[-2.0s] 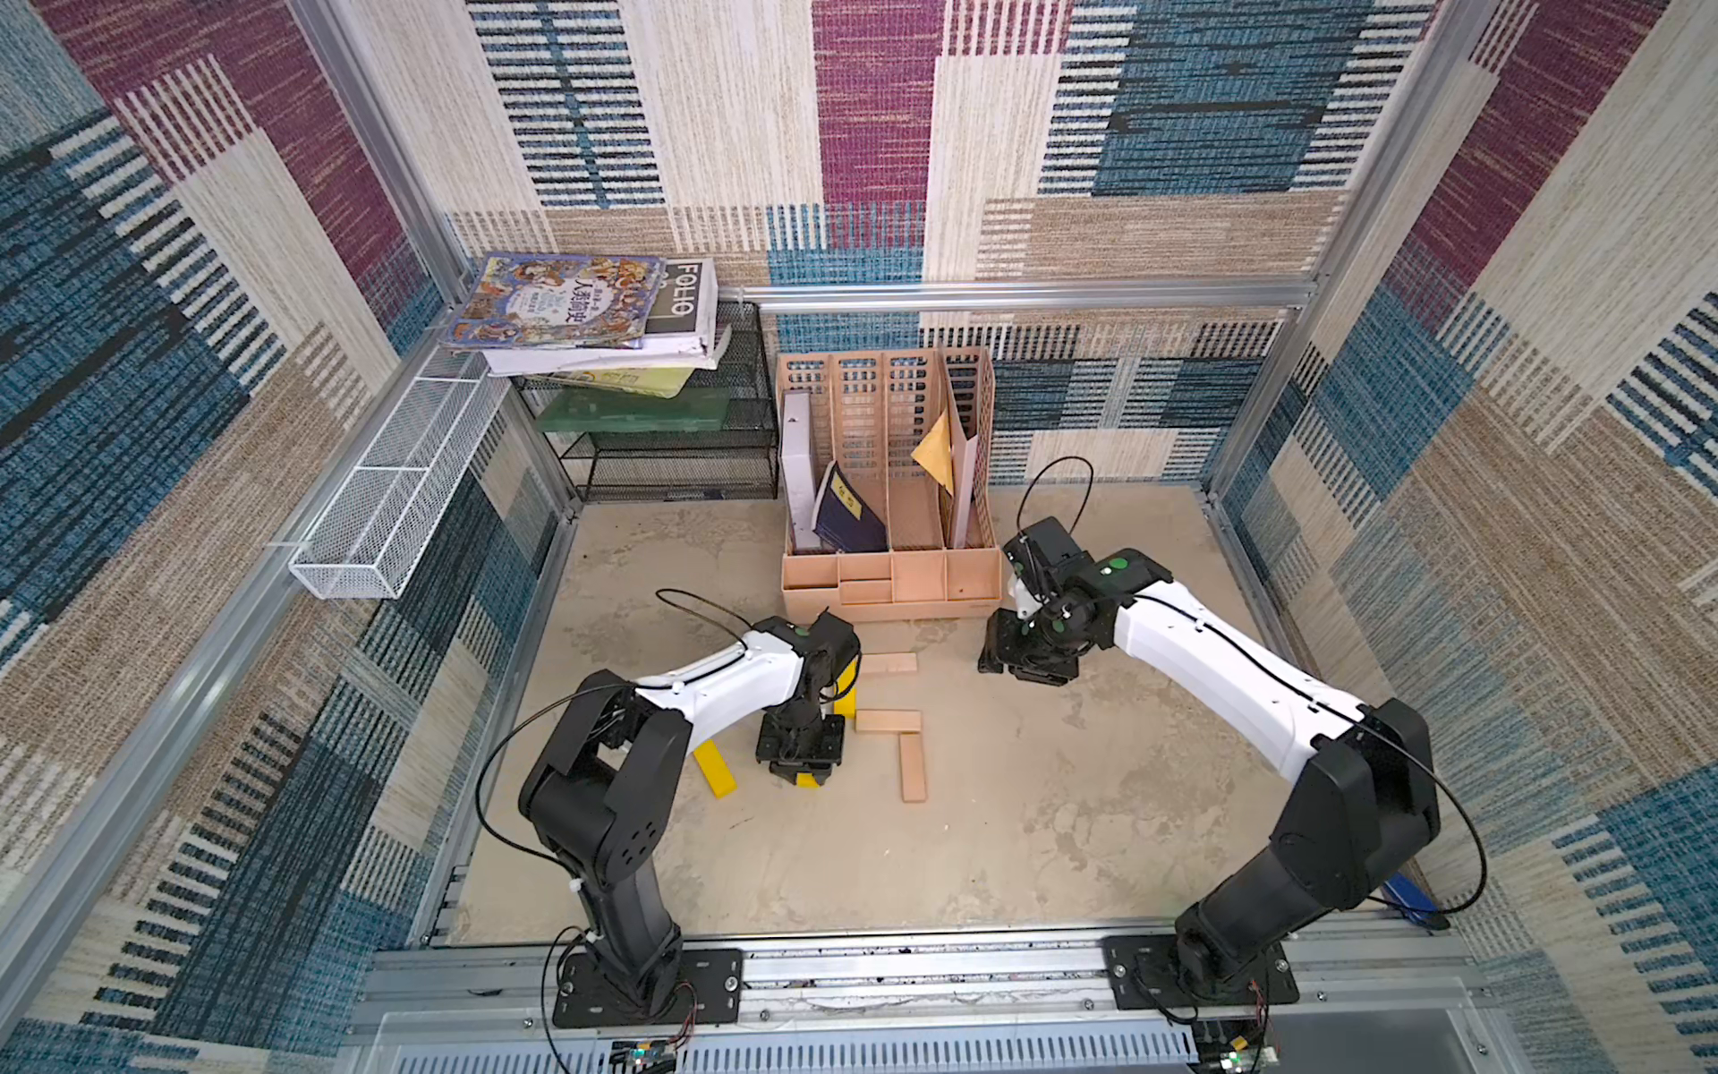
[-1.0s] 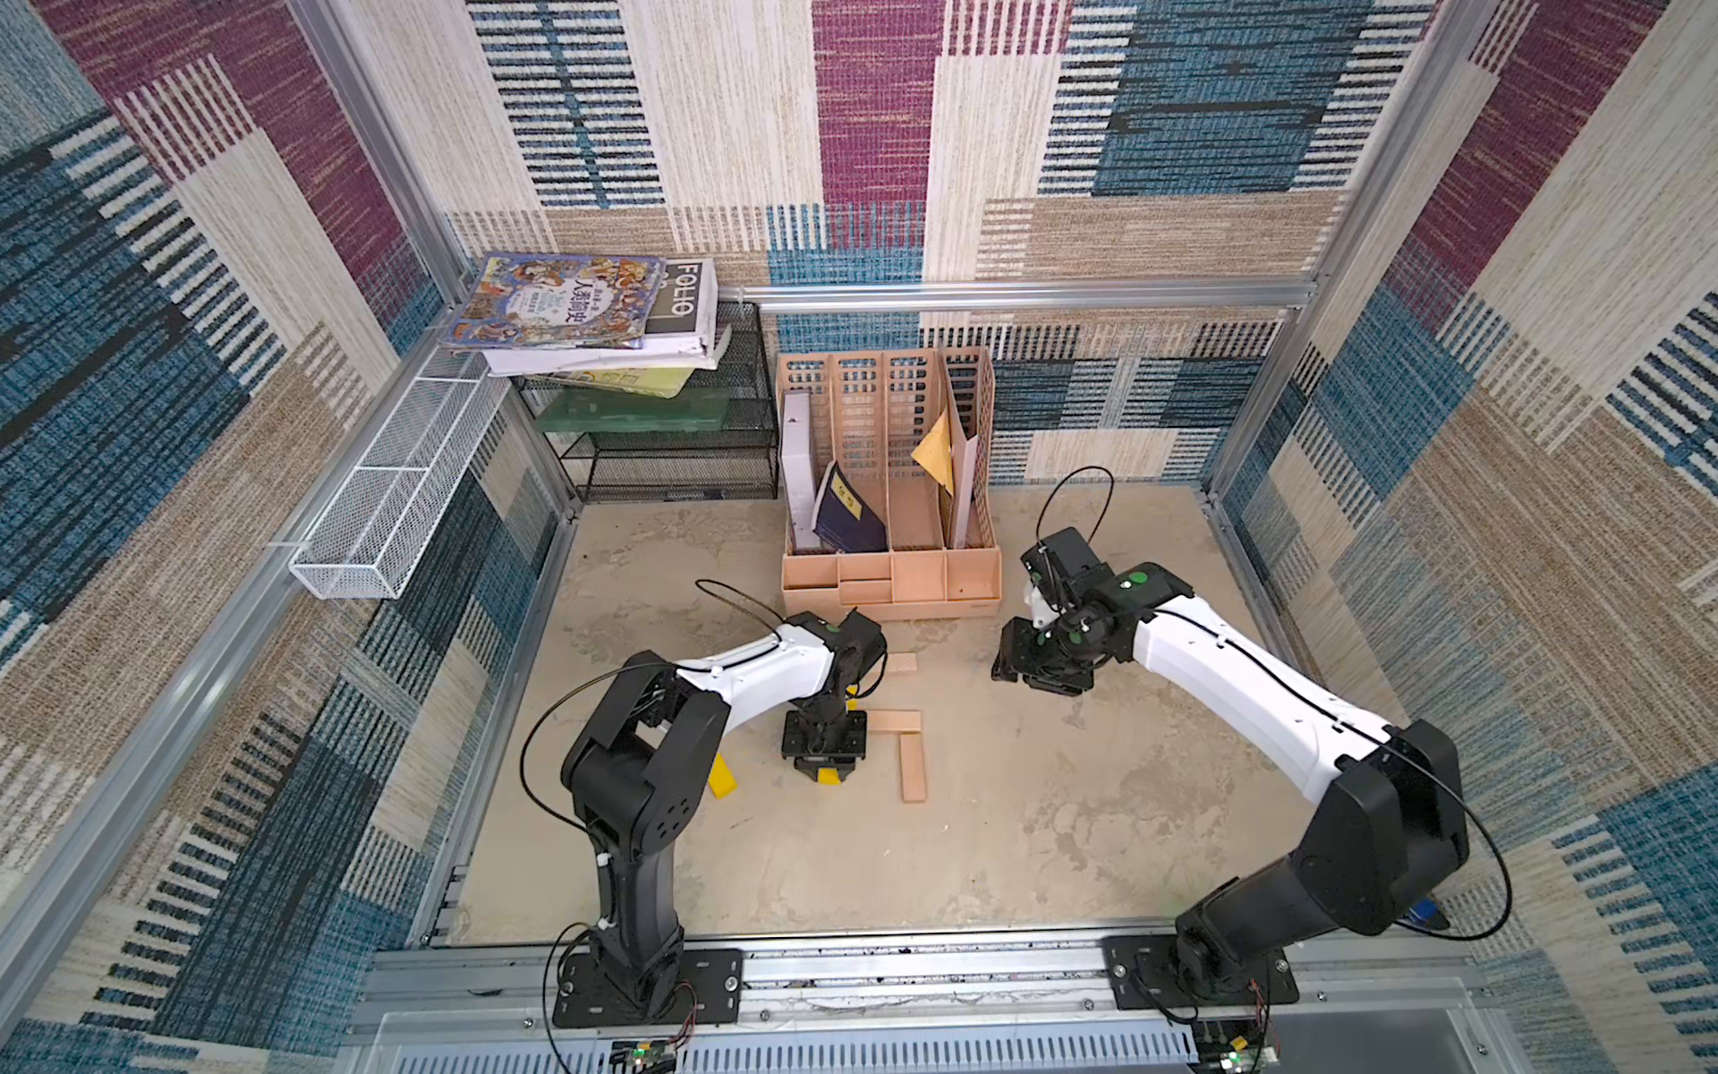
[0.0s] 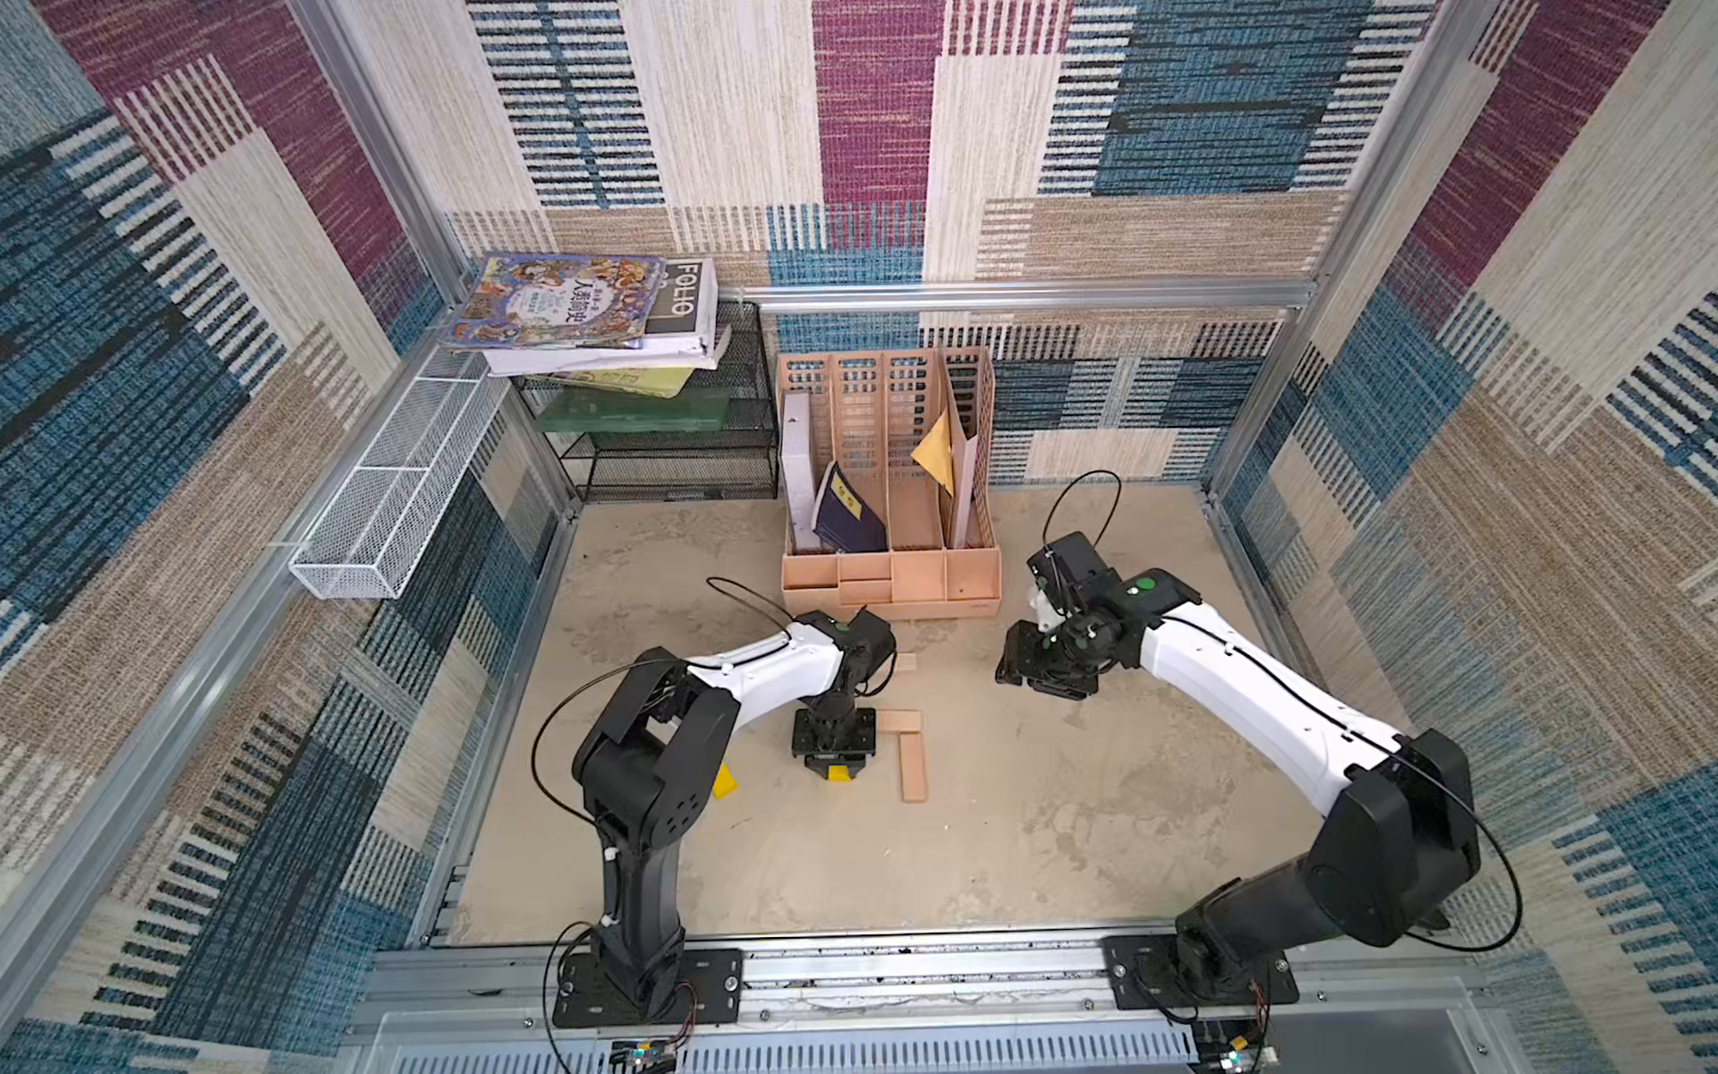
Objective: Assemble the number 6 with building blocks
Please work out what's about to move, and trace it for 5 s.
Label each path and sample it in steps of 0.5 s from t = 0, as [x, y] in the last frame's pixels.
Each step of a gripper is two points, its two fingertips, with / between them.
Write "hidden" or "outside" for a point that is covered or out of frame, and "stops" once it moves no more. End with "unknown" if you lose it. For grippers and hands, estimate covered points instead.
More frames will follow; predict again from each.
yellow block: [711, 765] [711, 765] [711, 765] [711, 765] [711, 765] [711, 765] [711, 765] [708, 764] [703, 763] [805, 781] [809, 803]
robot's left gripper: [832, 776]/[853, 775] [829, 777]/[860, 776] [834, 731]/[872, 728] [677, 678]/[716, 654] [626, 820]/[662, 781] [599, 796]/[638, 754] stops
robot's right gripper: [998, 675]/[1035, 685] [998, 675]/[1034, 684] [993, 665]/[1029, 675] [835, 628]/[874, 613] [755, 752]/[790, 726] [720, 762]/[757, 734] [689, 784]/[725, 754] [697, 789]/[729, 761] [737, 782]/[752, 767] [808, 777]/[819, 757] [839, 835]/[844, 810]

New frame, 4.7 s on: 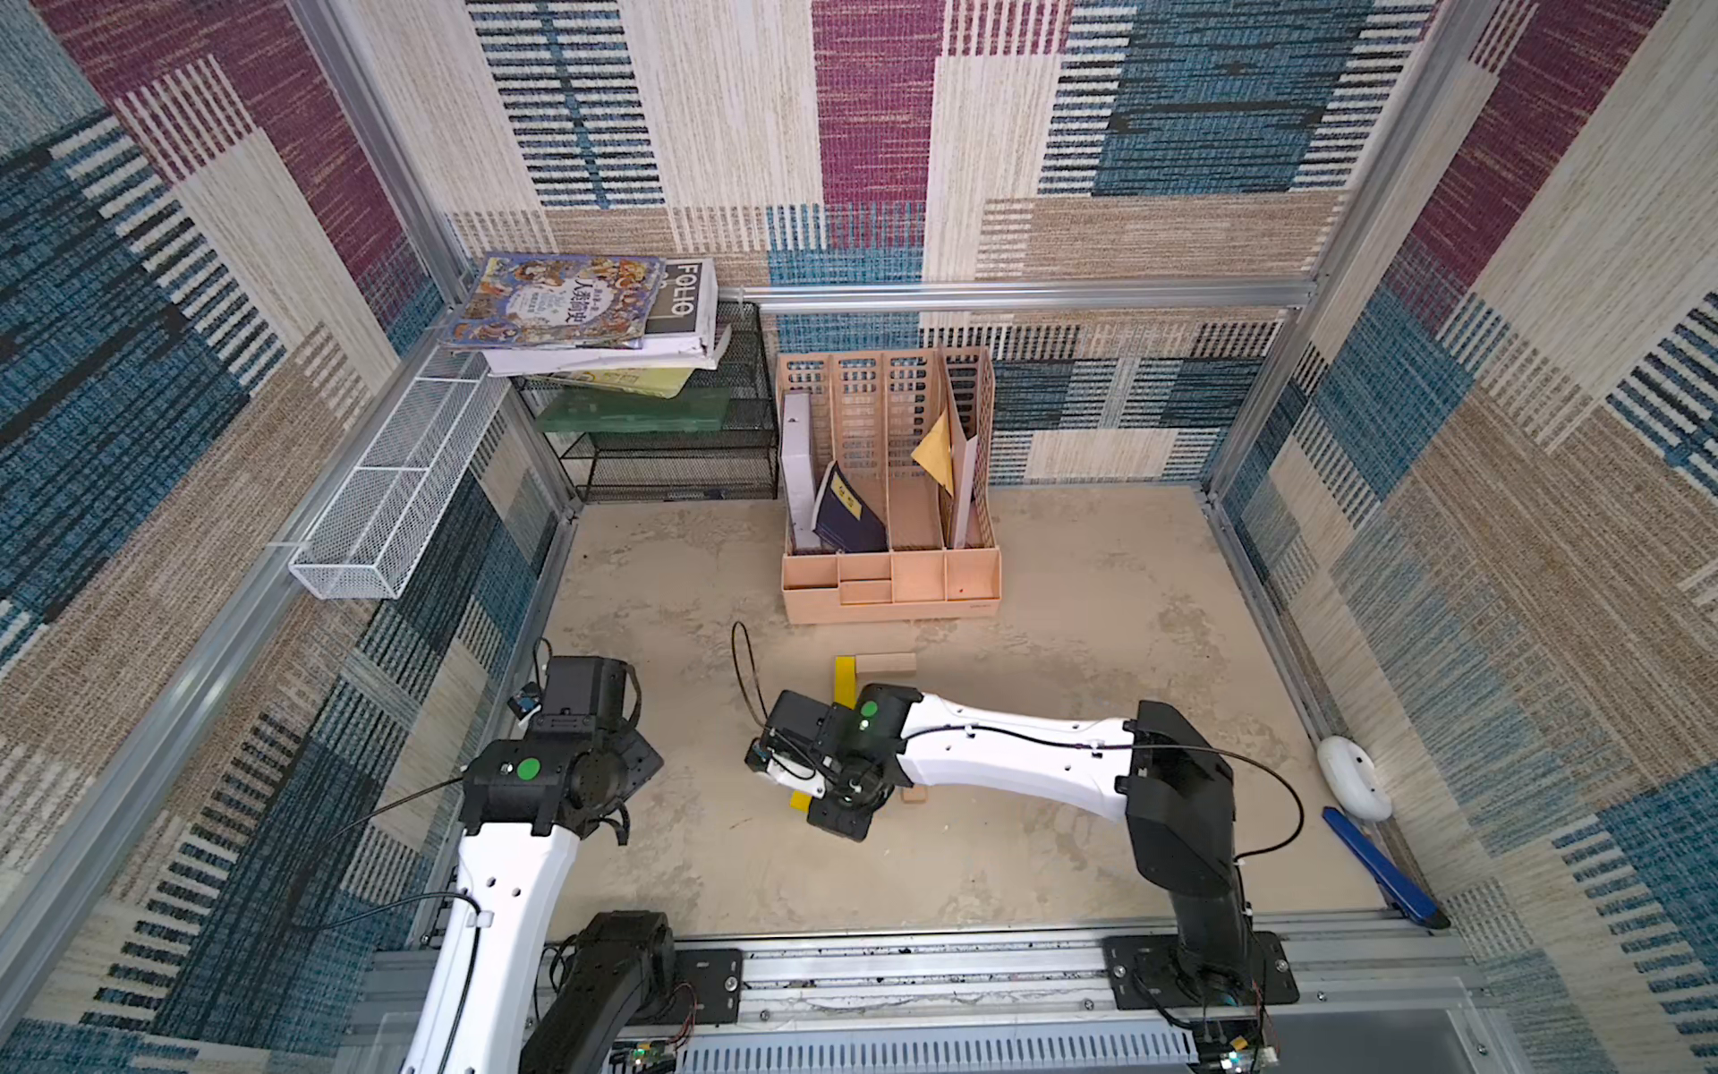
yellow block: [805, 781] [811, 814] [816, 830] [832, 816] [846, 814] [854, 811] [859, 808] [861, 804] [862, 801] stops
robot's right gripper: [835, 816]/[843, 793] [839, 846]/[843, 817] [847, 853]/[851, 818] [859, 836]/[864, 811] [871, 825]/[874, 799] [875, 822]/[879, 793] [880, 815]/[883, 786] [883, 810]/[886, 782] [883, 807]/[887, 776] stops

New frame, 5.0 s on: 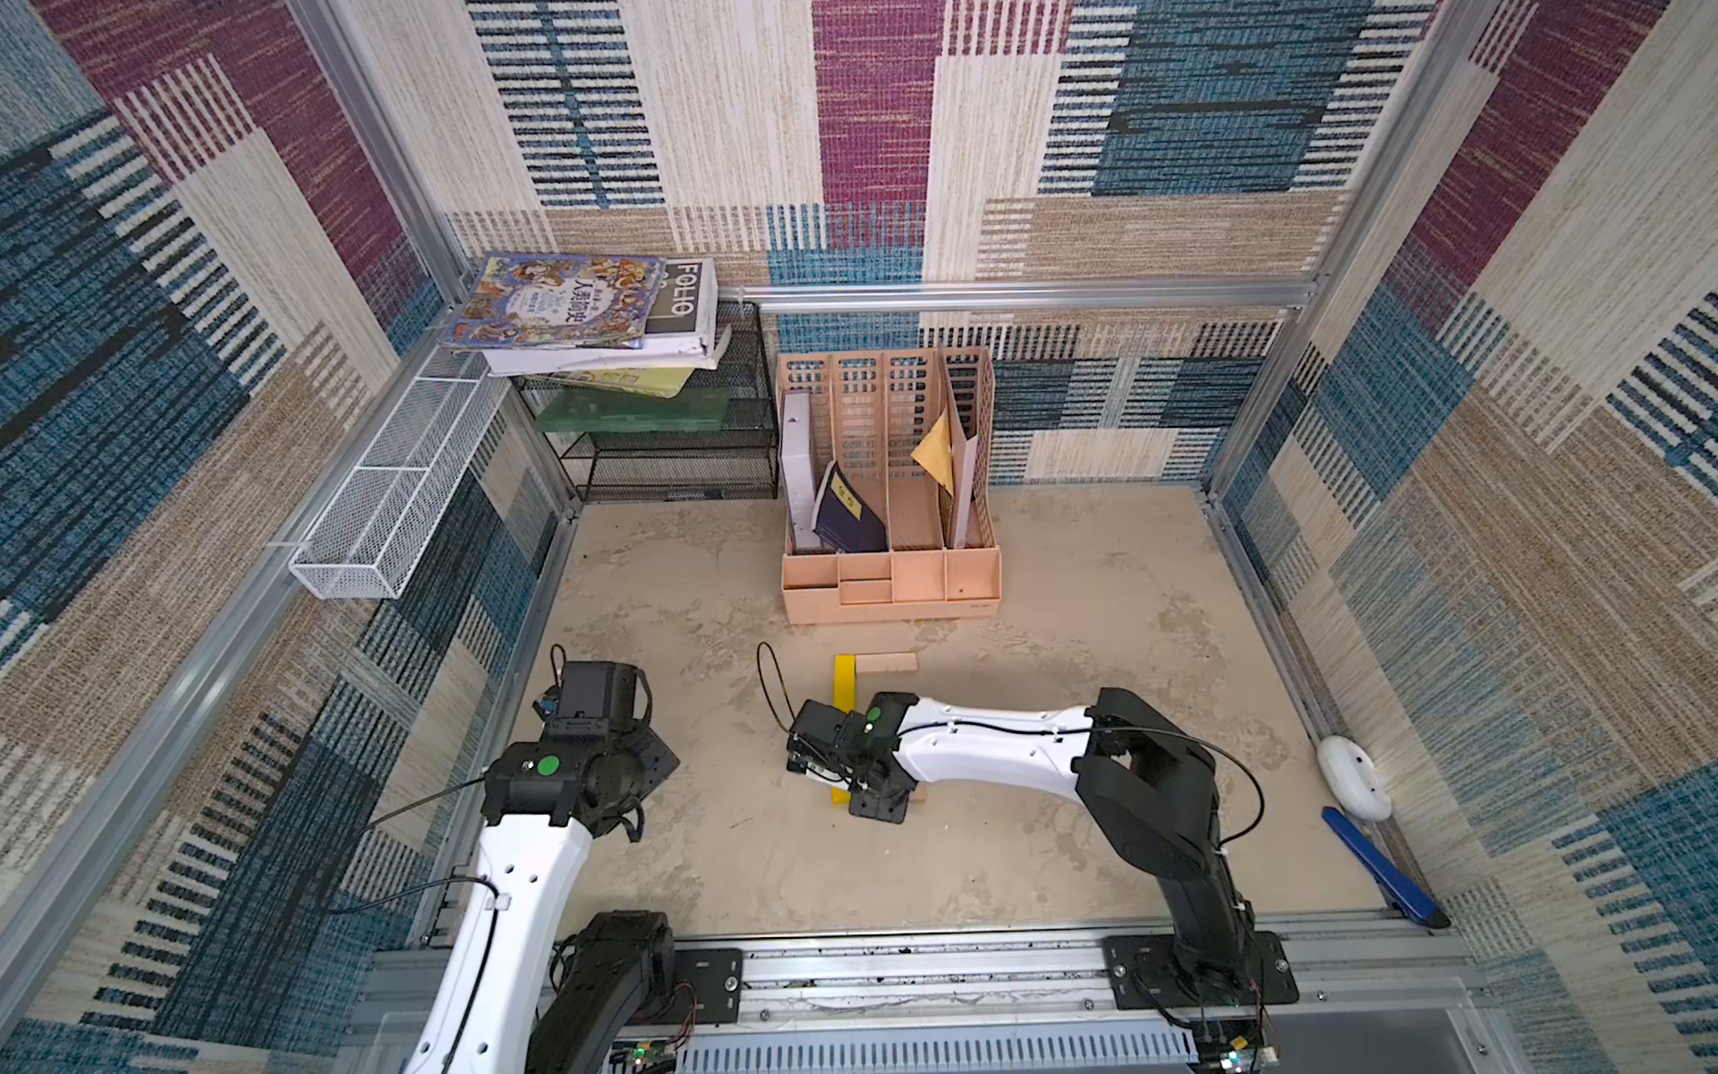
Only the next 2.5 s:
robot's left gripper: [619, 793]/[656, 757] [620, 786]/[660, 750] [575, 689]/[638, 653] [616, 708]/[682, 693] [645, 665]/[710, 657] [646, 648]/[712, 642]
robot's right gripper: [883, 798]/[889, 767] [863, 784]/[880, 727] [1059, 591]/[1131, 580] [1099, 663]/[1165, 661] [1094, 629]/[1157, 621] [1111, 637]/[1176, 633]

